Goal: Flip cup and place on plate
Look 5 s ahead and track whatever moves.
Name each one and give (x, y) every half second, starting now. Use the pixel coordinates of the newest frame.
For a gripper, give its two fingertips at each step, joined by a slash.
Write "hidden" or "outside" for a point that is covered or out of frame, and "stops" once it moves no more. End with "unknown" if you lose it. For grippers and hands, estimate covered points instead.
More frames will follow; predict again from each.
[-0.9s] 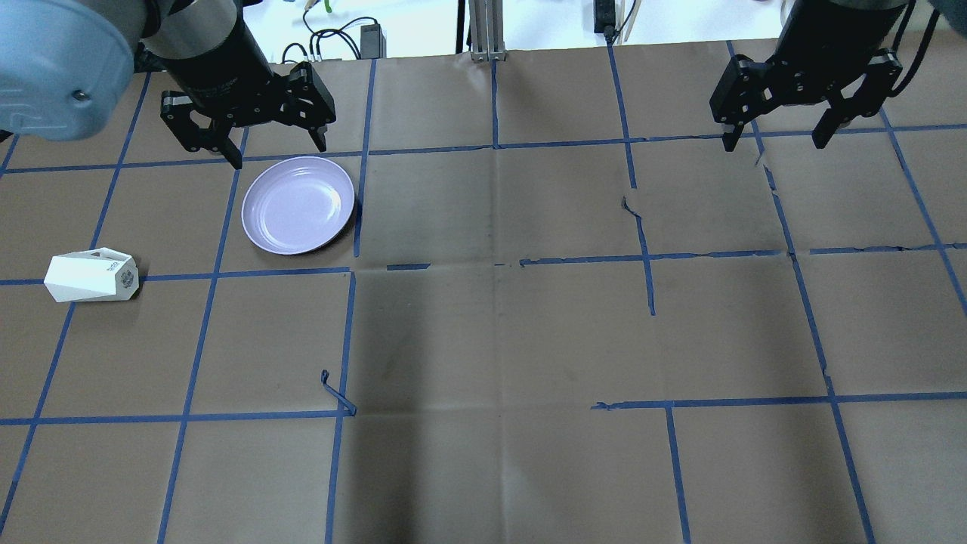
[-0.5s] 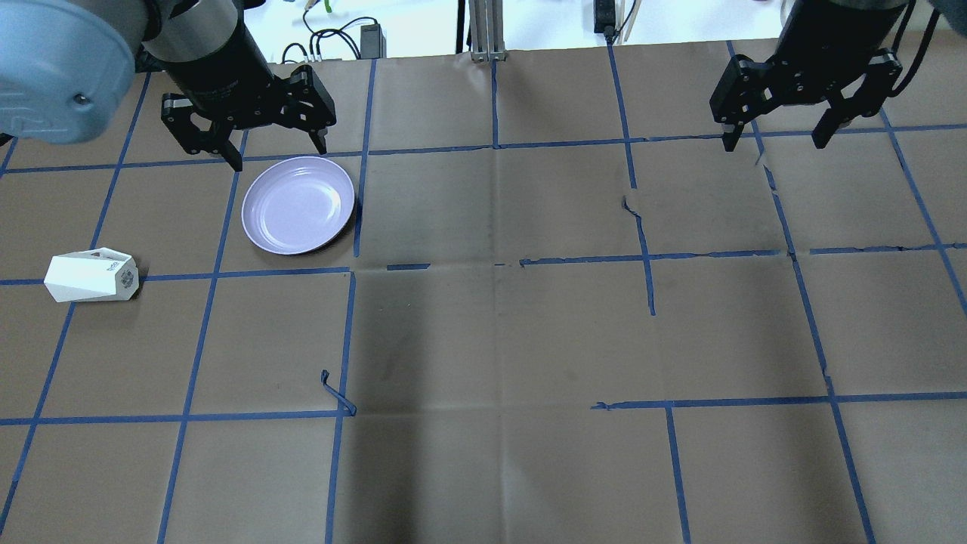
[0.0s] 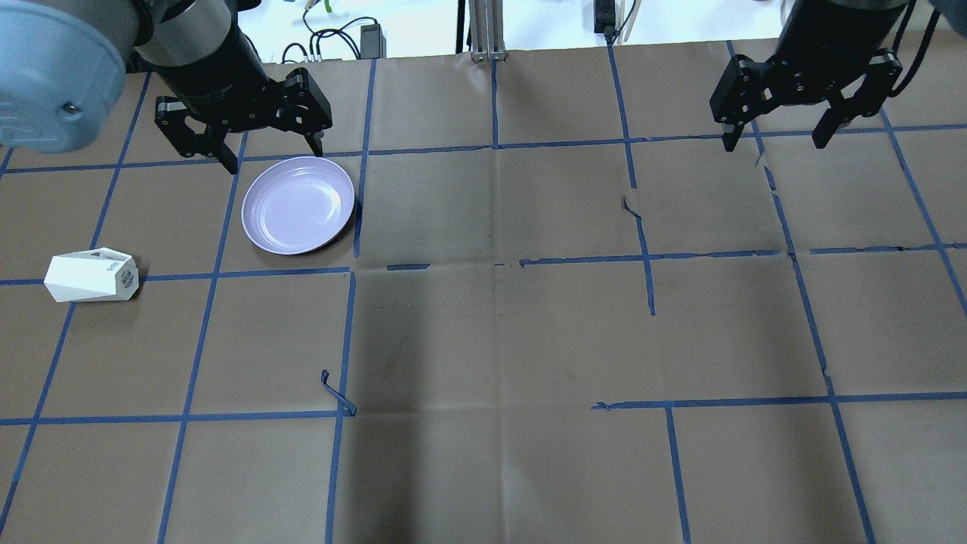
white faceted cup: (92, 277) (92, 277) (92, 277) (92, 277) (92, 277) (92, 277) (92, 277) (92, 277) (92, 273) (66, 254) (57, 212)
robot's left gripper: (239, 165)/(316, 149) (150, 143)/(225, 133) outside/(27, 162) outside outside outside (47, 272)/(34, 254) (79, 276)/(60, 261) (88, 264)/(78, 256) (65, 245)/(63, 243) (15, 199)/(12, 196)

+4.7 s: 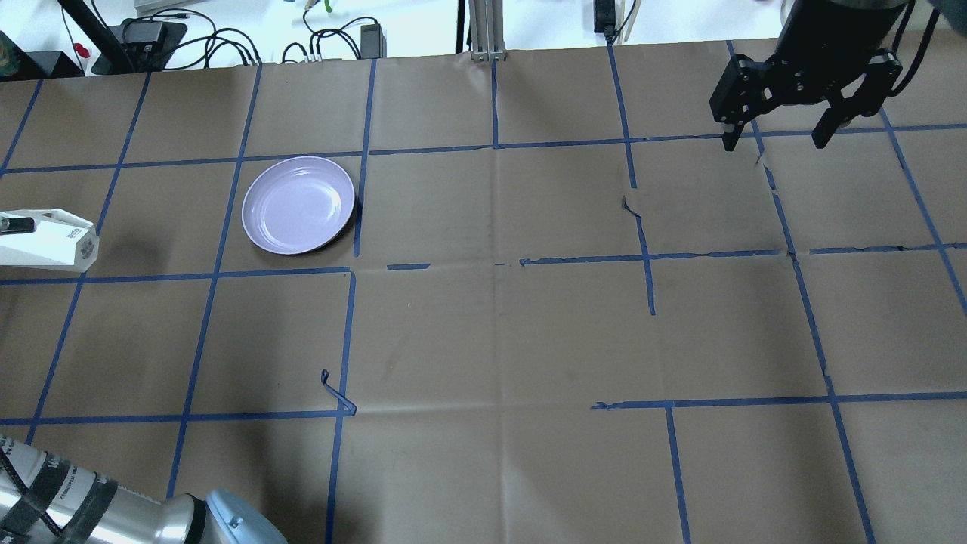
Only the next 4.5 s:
white faceted cup: (45, 240) (68, 187) (107, 143) (199, 126) (255, 151) (277, 185) (283, 193) stops
robot's left gripper: (36, 226)/(34, 223) (22, 166)/(20, 163) (118, 113)/(119, 110) (220, 106)/(225, 105) (276, 138)/(280, 137) (296, 176)/(300, 176) (298, 186)/(309, 186) (269, 177)/(318, 174) (250, 166)/(314, 161) (255, 158)/(331, 154)

